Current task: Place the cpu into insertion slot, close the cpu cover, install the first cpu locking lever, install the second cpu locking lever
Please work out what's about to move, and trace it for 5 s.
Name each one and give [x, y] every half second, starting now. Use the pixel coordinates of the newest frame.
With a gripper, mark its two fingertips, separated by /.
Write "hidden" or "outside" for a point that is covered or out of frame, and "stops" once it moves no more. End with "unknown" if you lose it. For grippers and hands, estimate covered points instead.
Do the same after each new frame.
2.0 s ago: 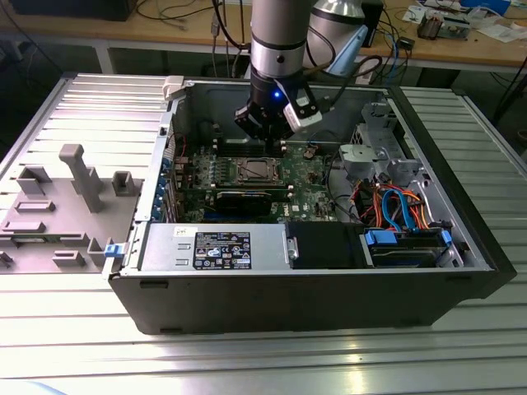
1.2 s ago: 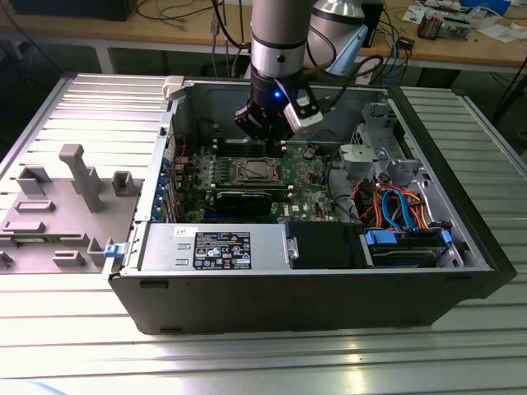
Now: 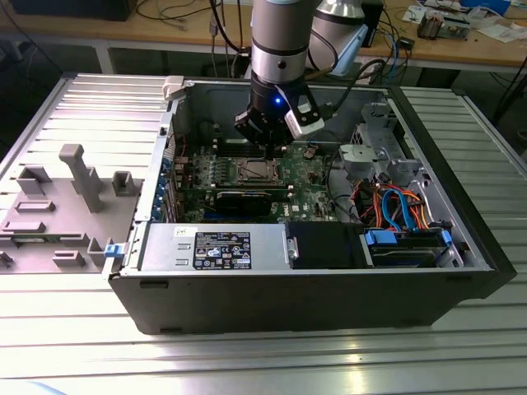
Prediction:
gripper: [269, 158]/[269, 158] [269, 158]/[269, 158] [269, 161]/[268, 161] [268, 165]/[267, 165] [264, 168]/[263, 168] [261, 172]/[260, 172] [252, 173]/[252, 173] stops

